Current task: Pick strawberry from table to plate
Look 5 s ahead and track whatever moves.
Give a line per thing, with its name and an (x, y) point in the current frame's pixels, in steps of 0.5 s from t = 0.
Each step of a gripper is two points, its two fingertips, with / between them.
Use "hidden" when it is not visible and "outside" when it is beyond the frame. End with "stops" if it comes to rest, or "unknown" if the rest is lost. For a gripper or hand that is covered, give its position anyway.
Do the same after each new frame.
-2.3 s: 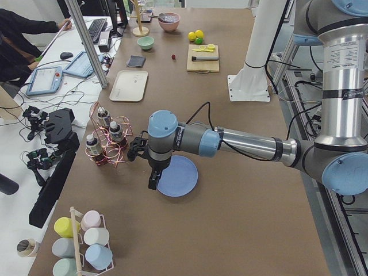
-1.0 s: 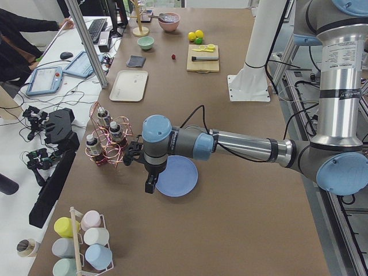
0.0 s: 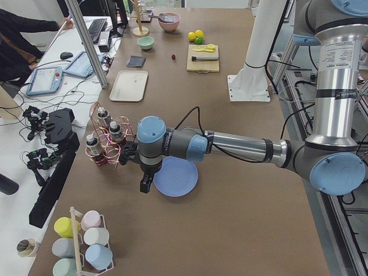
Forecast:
blue plate: (176, 175) (176, 175) (176, 175) (176, 175) (176, 175) (172, 165) (166, 146) (159, 124) (165, 100) (176, 83) (178, 83)
left gripper: (144, 192)/(147, 188) (146, 195)/(149, 191) (148, 197)/(151, 193) (156, 197)/(158, 193) (168, 195)/(169, 192) (168, 183)/(169, 180) (160, 164)/(161, 161) (151, 140)/(152, 137) (163, 114)/(163, 111) (179, 94)/(179, 92) (181, 95)/(181, 92)
right gripper: outside outside outside outside (171, 9)/(171, 7) (170, 9)/(170, 7) (170, 10)/(170, 8) (169, 12)/(169, 10) (168, 24)/(168, 22) (168, 36)/(168, 35) (168, 43)/(168, 41)

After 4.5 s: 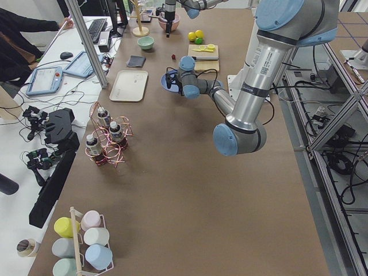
red strawberry: (174, 57) (174, 57) (174, 57) (174, 57) (174, 57) (174, 57) (174, 58) (174, 59) (178, 66) (180, 77) (179, 84)
left gripper: (180, 93)/(181, 90) (181, 95)/(181, 92) (182, 98)/(182, 94) (182, 100)/(182, 96) (180, 101)/(180, 97) (176, 102)/(177, 99) (167, 107)/(168, 104) (152, 114)/(154, 111) (143, 133)/(145, 130) (140, 153)/(143, 149) (141, 161)/(143, 157)
right gripper: (168, 37)/(168, 36) (169, 43)/(169, 42) (169, 49)/(169, 47) (170, 55)/(170, 53) (171, 58)/(171, 55) (172, 58)/(173, 56) (173, 59)/(174, 57) (174, 60)/(174, 58) (178, 68)/(178, 66) (180, 79)/(181, 77) (180, 85)/(180, 83)

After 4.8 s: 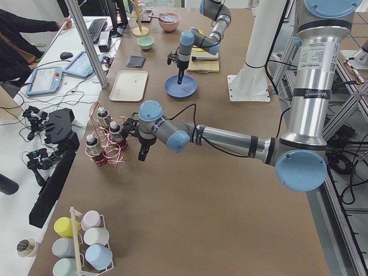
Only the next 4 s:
left gripper: (141, 160)/(143, 157) (141, 161)/(144, 158) (142, 163)/(144, 159) (142, 165)/(145, 161) (142, 171)/(145, 168) (141, 183)/(145, 181) (140, 195)/(145, 195) (140, 199)/(146, 199) (140, 199)/(146, 199)
right gripper: (179, 85)/(179, 82) (180, 87)/(180, 84) (179, 78)/(179, 75) (176, 48)/(176, 46) (174, 31)/(174, 29) outside outside outside outside

